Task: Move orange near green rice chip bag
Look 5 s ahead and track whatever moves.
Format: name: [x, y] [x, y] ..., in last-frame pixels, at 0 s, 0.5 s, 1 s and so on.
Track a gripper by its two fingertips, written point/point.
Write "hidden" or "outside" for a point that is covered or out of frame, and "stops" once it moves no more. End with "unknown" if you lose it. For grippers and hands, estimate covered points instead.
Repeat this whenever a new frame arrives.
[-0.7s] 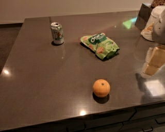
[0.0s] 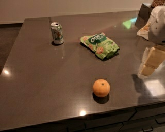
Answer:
orange: [101, 88] [101, 88] [101, 88] [101, 88] [101, 88] [101, 88] [101, 88] [101, 88] [104, 80] [108, 68] [111, 61]
robot gripper: [141, 77]/[138, 34] [132, 86]/[127, 40] [122, 96]/[117, 51] [114, 105]/[108, 60] [110, 108]/[104, 63] [107, 107]/[101, 67] [103, 101]/[99, 74] [100, 97]/[98, 78] [101, 88]/[101, 71] [105, 75]/[106, 61] [108, 67]/[109, 55]

